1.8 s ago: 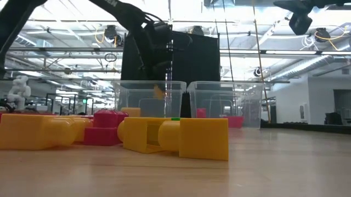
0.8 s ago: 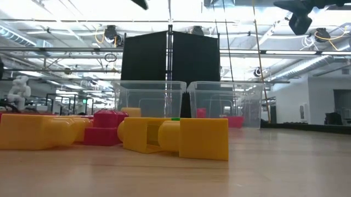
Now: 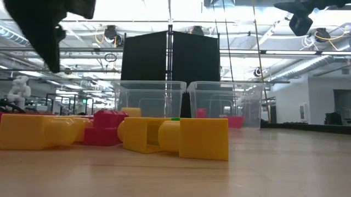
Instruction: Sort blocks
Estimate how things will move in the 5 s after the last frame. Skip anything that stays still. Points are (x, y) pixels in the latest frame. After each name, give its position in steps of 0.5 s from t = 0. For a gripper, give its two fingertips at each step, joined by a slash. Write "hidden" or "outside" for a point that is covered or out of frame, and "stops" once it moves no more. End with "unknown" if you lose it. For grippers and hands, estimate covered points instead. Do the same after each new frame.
long red block: (26, 126) (26, 126) (26, 126) (32, 116) (39, 103) (104, 69) (163, 52) (193, 56) (211, 69) (209, 97) (207, 106)
robot's left gripper: (55, 74)/(51, 67) (41, 100)/(35, 95) (35, 128)/(28, 127) (25, 154)/(19, 158) (32, 131)/(31, 132) (105, 73)/(110, 71) (177, 37)/(182, 34) (197, 45)/(202, 43) (211, 61)/(216, 60) (207, 71)/(216, 70) (212, 29)/(221, 27)

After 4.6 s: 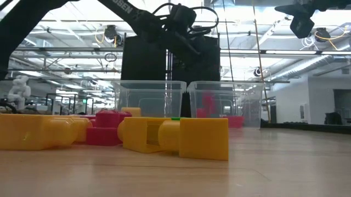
long red block: (208, 102) (207, 107) (205, 112) (203, 117) stops
robot's left gripper: (206, 71)/(216, 69) (210, 19)/(217, 19) (160, 30)/(159, 23) (143, 84)/(143, 87) (122, 100)/(136, 100) (124, 118)/(141, 117) (132, 117)/(146, 118) (134, 101)/(148, 100) (147, 101)/(163, 98) (150, 100)/(165, 98) (146, 103)/(160, 101)

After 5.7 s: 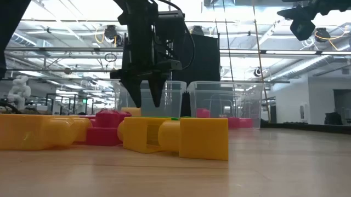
yellow block: hidden hidden hidden hidden hidden hidden (160, 115) (203, 68) (174, 65) (164, 74) (158, 103)
robot's left gripper: (141, 107)/(157, 106) (151, 111)/(167, 108) (140, 113)/(164, 110) (130, 112)/(159, 112) (127, 136)/(158, 139) (133, 138)/(153, 140) (153, 118)/(171, 119) (196, 75)/(212, 69) (167, 68)/(179, 68) (156, 78)/(167, 79) (152, 83)/(165, 84)
robot's right gripper: (282, 2)/(277, 14) (282, 2)/(277, 14) (282, 2)/(277, 14) (282, 2)/(277, 14) (283, 5)/(278, 16) (283, 5)/(278, 17) (283, 5)/(278, 17) (283, 5)/(278, 17) (283, 5)/(278, 17) (284, 9)/(279, 20) (284, 9)/(279, 21)

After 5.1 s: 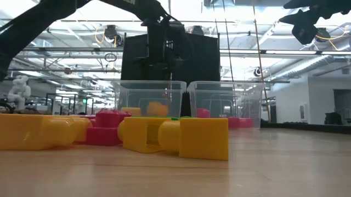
yellow block: hidden hidden hidden hidden hidden (186, 98) (175, 112) hidden hidden hidden hidden
robot's left gripper: (151, 84)/(165, 86) (170, 50)/(183, 45) (174, 70)/(188, 69) (169, 120)/(180, 127) (169, 140)/(178, 147) (183, 100)/(192, 100) (162, 34)/(171, 34) (162, 40)/(170, 37) (203, 51)/(212, 48) (215, 100)/(229, 103) (218, 112)/(235, 114)

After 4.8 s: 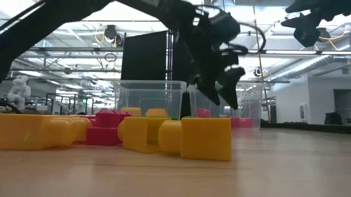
yellow block: hidden hidden hidden hidden hidden hidden hidden hidden (205, 63) (167, 64) (150, 81)
robot's left gripper: (221, 103)/(235, 105) (199, 122)/(216, 125) (190, 119)/(207, 125) (214, 103)/(212, 111) (221, 107)/(212, 112) (218, 116)/(208, 120) (214, 129)/(206, 133) (215, 119)/(213, 122) (212, 62)/(215, 64) (162, 55)/(168, 57) (149, 82)/(155, 84)

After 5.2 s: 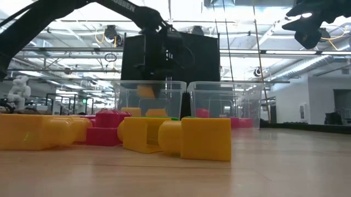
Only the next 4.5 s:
yellow block: (148, 91) (150, 92) (161, 112) stops
red studded block: (109, 128) (109, 128) (109, 128) (109, 128) (109, 128) (109, 128) (101, 128) (91, 128) (84, 127) (83, 127)
green block: (162, 127) (162, 127) (162, 127) (162, 127) (162, 127) (162, 127) (150, 127) (135, 127) (125, 127) (124, 127)
robot's left gripper: (149, 92)/(155, 95) (151, 92)/(160, 94) (161, 64)/(169, 61) outside (177, 55)/(187, 43) (191, 71)/(216, 56) (195, 93)/(228, 78) (198, 116)/(235, 104) (160, 110)/(179, 114) (172, 91)/(168, 91)
robot's right gripper: (286, 17)/(282, 28) (284, 19)/(281, 30) (284, 19)/(281, 30) (284, 19)/(281, 30) (284, 19)/(281, 30) (284, 19)/(281, 30) (281, 22)/(279, 33) (278, 27)/(277, 38) stops

